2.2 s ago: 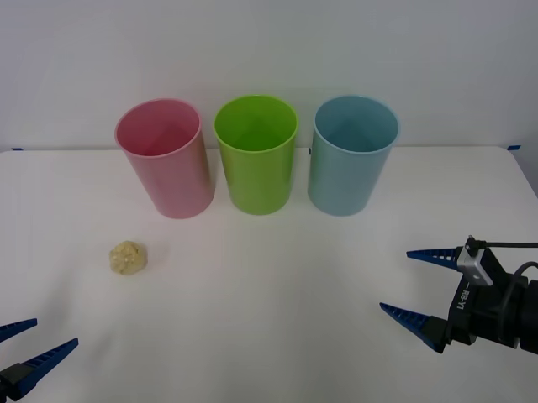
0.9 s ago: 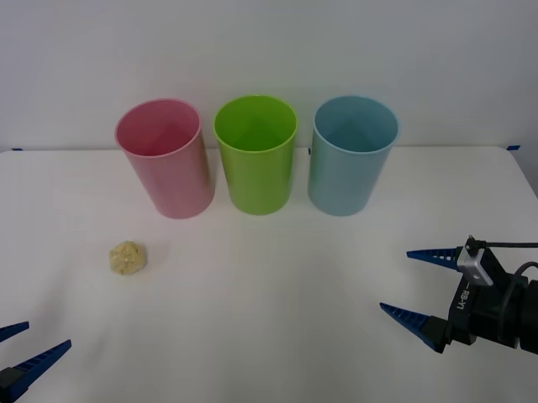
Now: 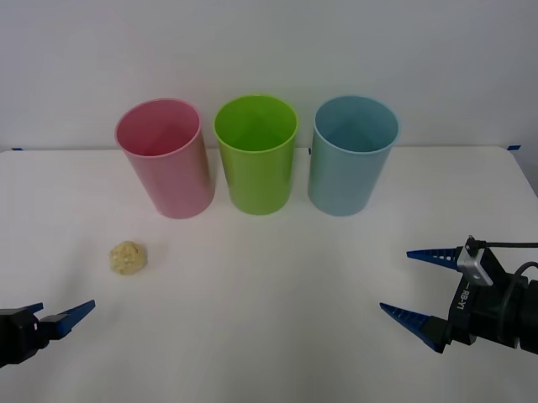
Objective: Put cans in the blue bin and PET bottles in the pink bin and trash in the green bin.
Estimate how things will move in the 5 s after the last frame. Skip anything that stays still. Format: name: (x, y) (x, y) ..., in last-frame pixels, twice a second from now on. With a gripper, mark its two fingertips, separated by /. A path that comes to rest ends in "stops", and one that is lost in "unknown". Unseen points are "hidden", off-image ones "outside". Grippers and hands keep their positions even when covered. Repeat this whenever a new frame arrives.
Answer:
robot's left gripper: (89, 306)/(41, 307) (108, 284)/(58, 281) (114, 271)/(64, 267) (132, 259)/(86, 257) (138, 259)/(91, 255) (143, 260)/(101, 258) (147, 259)/(107, 257) (140, 260)/(117, 258) (131, 258)/(127, 257) (128, 262)/(124, 260) (141, 271)/(138, 269)

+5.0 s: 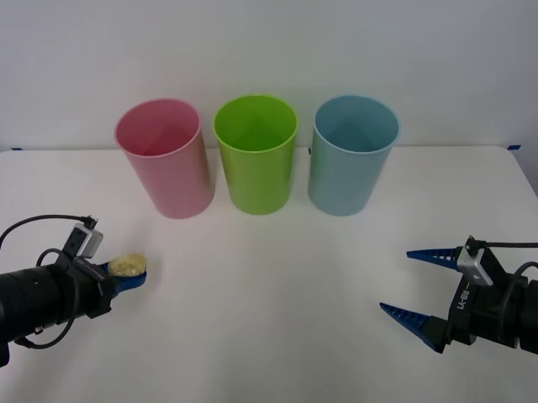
crumpled yellow paper ball: (127, 267) (143, 239) (151, 180) (163, 132) (185, 109) (208, 87) (221, 88) (233, 90) (239, 93) (240, 95) (242, 111)
robot's left gripper: (141, 271)/(138, 269) (162, 244)/(159, 241) (179, 191)/(176, 188) (185, 122)/(181, 119) (208, 96)/(204, 94) (226, 90)/(222, 89) (246, 88)/(242, 87) (254, 93)/(250, 91) (254, 98)/(250, 97) (253, 99)/(249, 98) (256, 99)/(244, 96)

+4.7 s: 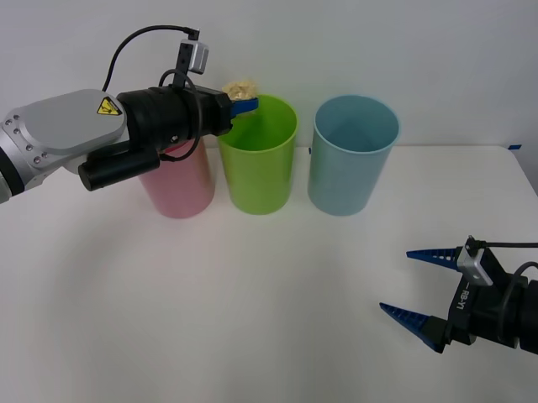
crumpled yellow paper ball: (240, 95) (243, 118) hidden hidden hidden hidden hidden hidden hidden hidden hidden
robot's left gripper: (254, 100)/(250, 99) (261, 101)/(239, 94) (270, 101)/(231, 89) (282, 92)/(242, 79) (299, 46)/(253, 39) (265, 38)/(216, 26) (184, 74)/(136, 52) (128, 152)/(87, 130) (113, 226)/(75, 203) (123, 287)/(86, 263) (131, 333)/(98, 303)

